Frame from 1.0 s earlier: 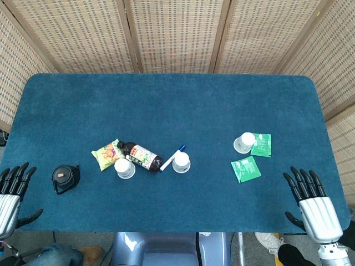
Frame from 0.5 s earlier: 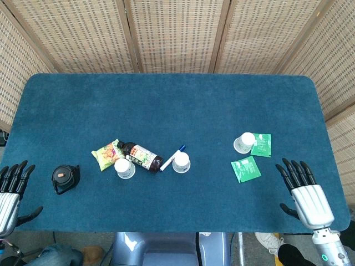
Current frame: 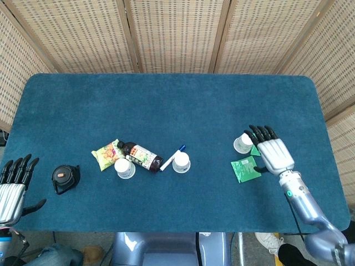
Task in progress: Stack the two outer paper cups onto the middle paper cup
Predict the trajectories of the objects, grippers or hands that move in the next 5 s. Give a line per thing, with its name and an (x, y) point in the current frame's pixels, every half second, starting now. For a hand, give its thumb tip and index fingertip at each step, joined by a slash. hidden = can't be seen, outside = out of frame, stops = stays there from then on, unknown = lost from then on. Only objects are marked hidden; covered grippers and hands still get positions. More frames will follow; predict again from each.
white paper cup: (244, 143) (244, 143) (243, 143) (231, 144) (203, 150) (182, 155) (178, 159) (181, 161) stops
left robot hand: (46, 199)/(38, 158) (48, 196)/(42, 156) (48, 196)/(41, 156) (49, 197)/(43, 156) (49, 198)/(44, 157) (49, 198)/(43, 156) (49, 198)/(43, 156) (50, 197)/(44, 156) (56, 193)/(54, 153) (81, 182)/(91, 148) (105, 177)/(114, 152)
right robot hand: (254, 168)/(245, 131) (247, 155)/(241, 127) (246, 148)/(243, 128) (236, 149)/(232, 132) (210, 155)/(202, 137) (190, 159)/(179, 142) (185, 164)/(172, 143) (195, 169)/(175, 134) (228, 170)/(210, 136) (274, 194)/(267, 157) (274, 196)/(269, 158)

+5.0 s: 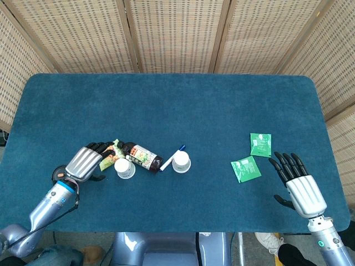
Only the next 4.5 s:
white paper cup: (125, 168) (125, 168) (125, 169) (138, 157) (163, 155) (178, 156) (180, 156) (181, 161) stops
left robot hand: (105, 177)/(114, 152) (115, 176)/(123, 151) (118, 176)/(128, 156) (128, 166)/(138, 147) (155, 163)/(165, 145) (171, 162)/(183, 146) (175, 162)/(186, 145) (171, 163)/(192, 128) (133, 159)/(148, 123) (63, 182)/(60, 137)
right robot hand: (274, 196)/(269, 158) (275, 194)/(270, 157) (275, 194)/(271, 157) (275, 193)/(272, 156) (276, 191)/(273, 154) (280, 190)/(278, 152) (282, 188)/(281, 151) (282, 189)/(281, 151) (283, 189)/(282, 151) (283, 191)/(285, 152)

